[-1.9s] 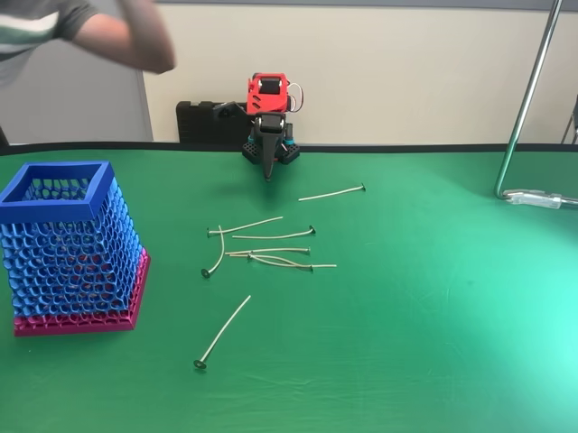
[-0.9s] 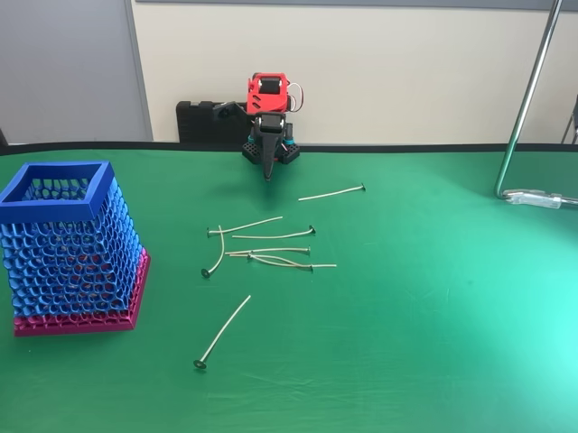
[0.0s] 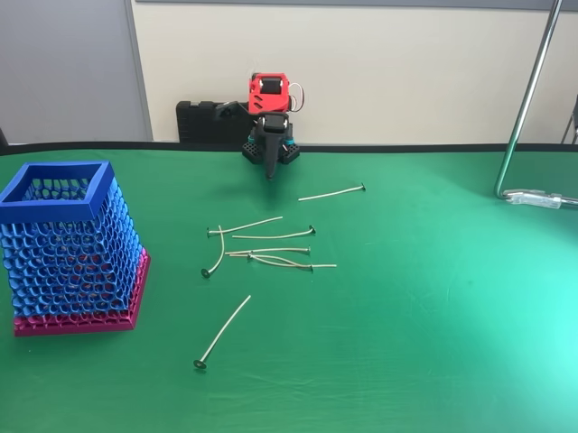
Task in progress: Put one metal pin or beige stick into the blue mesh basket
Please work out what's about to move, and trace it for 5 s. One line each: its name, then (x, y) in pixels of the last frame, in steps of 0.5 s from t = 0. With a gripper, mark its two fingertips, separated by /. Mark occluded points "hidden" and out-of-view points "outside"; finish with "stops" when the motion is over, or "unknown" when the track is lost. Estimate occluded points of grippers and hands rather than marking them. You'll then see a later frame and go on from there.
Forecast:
gripper: (270, 181)/(270, 181) (271, 181)/(271, 181) (271, 181)/(271, 181) (271, 181)/(271, 181) (271, 181)/(271, 181) (271, 181)/(271, 181) (271, 181)/(271, 181) (275, 168)/(275, 168) (284, 163)/(284, 163) (295, 174)/(295, 174) (305, 197)/(305, 197)

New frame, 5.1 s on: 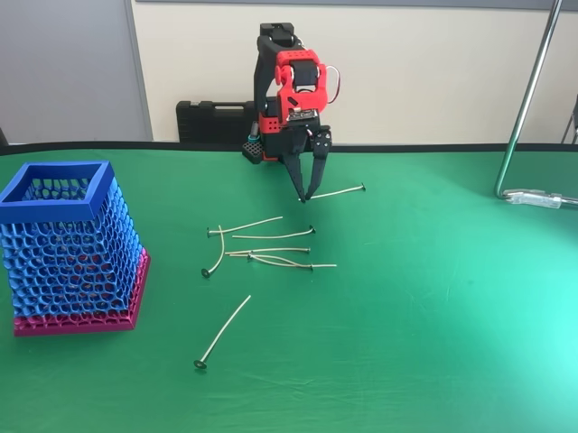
beige stick with metal base: (268, 250) (268, 250) (268, 250) (268, 250) (268, 250) (268, 250) (272, 238) (277, 219) (265, 159) (206, 122) (145, 100)
gripper: (306, 202)/(306, 202) (305, 220)/(308, 220) (311, 234)/(319, 234) (308, 240)/(316, 240) (307, 245)/(315, 245) (307, 248)/(315, 248) (308, 249)/(308, 249) (320, 218)/(320, 218) (312, 147)/(312, 147) (236, 81)/(236, 81) (188, 72)/(188, 72)

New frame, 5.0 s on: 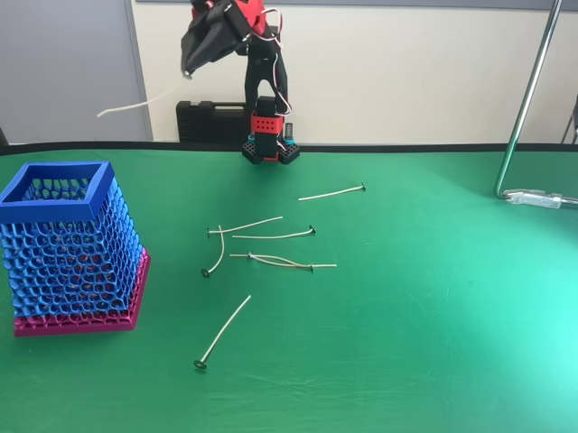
beige stick with metal base: (145, 100) (98, 103) (78, 127) (72, 147) hidden hidden hidden hidden hidden hidden hidden
gripper: (188, 72)/(188, 72) (130, 72)/(130, 72) (96, 90)/(96, 90) (73, 109)/(73, 109) (55, 94)/(55, 71) (83, 84)/(83, 83) (232, 90)/(232, 90) (269, 132)/(269, 132) (265, 174)/(265, 174) (270, 181)/(270, 181) (271, 181)/(271, 181)

